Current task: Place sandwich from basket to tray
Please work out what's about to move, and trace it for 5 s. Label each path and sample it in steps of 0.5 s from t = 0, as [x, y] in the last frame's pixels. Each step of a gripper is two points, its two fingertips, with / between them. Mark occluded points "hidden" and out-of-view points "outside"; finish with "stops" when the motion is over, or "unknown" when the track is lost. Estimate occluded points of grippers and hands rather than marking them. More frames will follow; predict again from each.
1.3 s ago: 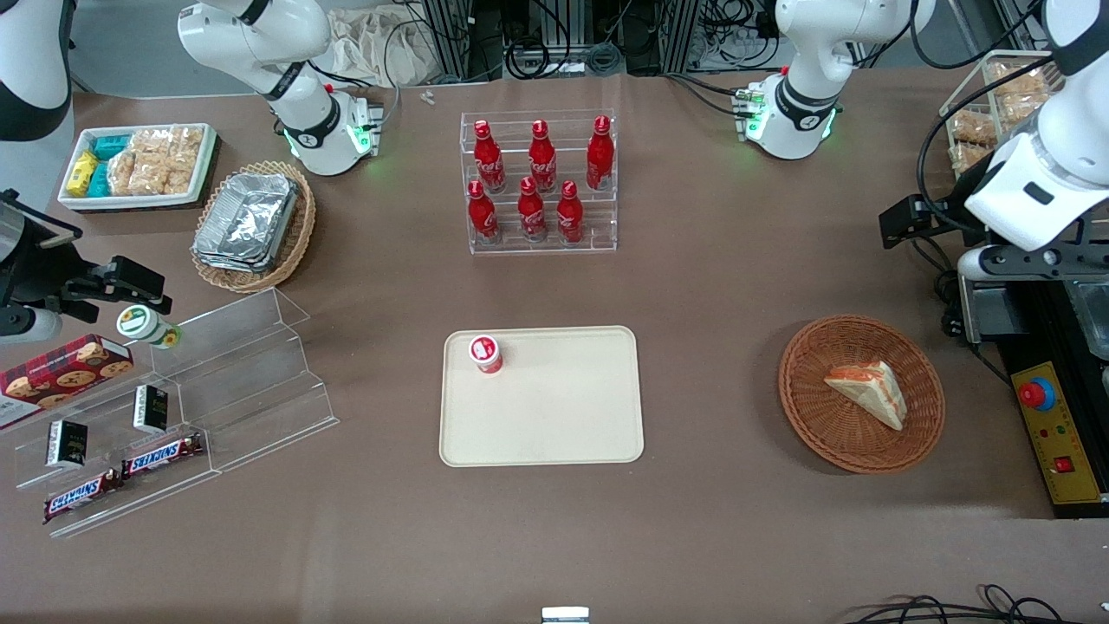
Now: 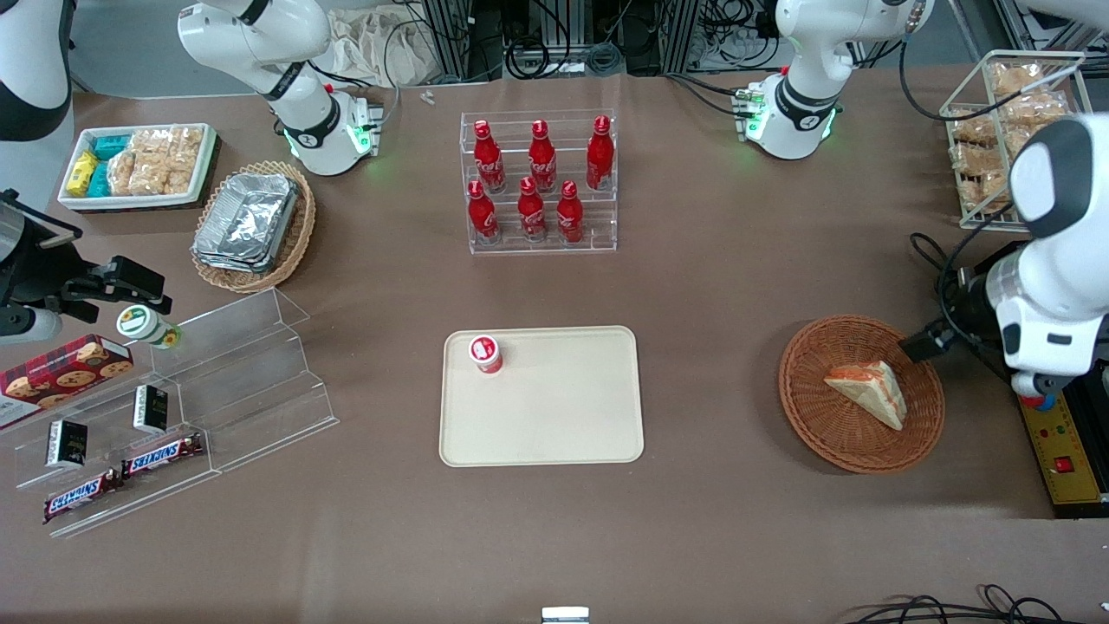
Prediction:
triangular sandwich: [872, 390] [872, 390] [872, 390] [872, 390] [856, 378] [840, 366] [805, 360] [687, 383] [623, 391] [614, 387] [613, 387]
gripper: [906, 351]/[951, 315] [895, 380]/[925, 340] [882, 405]/[905, 364] [868, 408]/[889, 369] [864, 400]/[874, 383] [900, 351]/[909, 344] [787, 342]/[799, 340] [677, 361]/[686, 361] [622, 374]/[630, 375] [610, 375]/[621, 376] [597, 380]/[641, 383]

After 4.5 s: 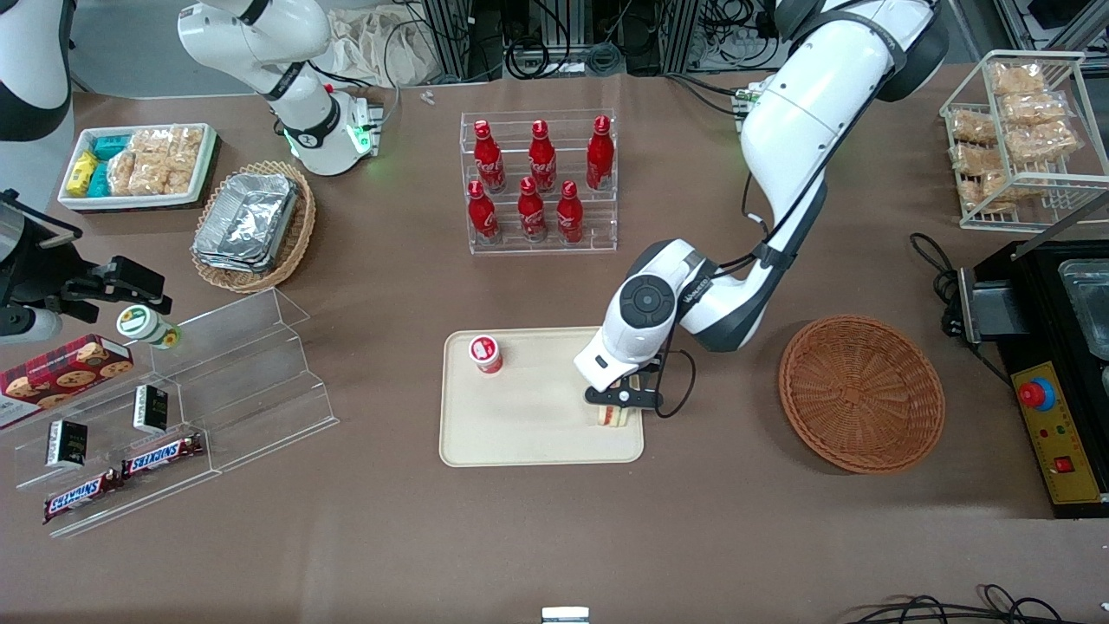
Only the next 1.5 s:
gripper: [609, 375]/[621, 376] [598, 380]/[643, 383] [669, 336]/[731, 336] [798, 287]/[868, 291]

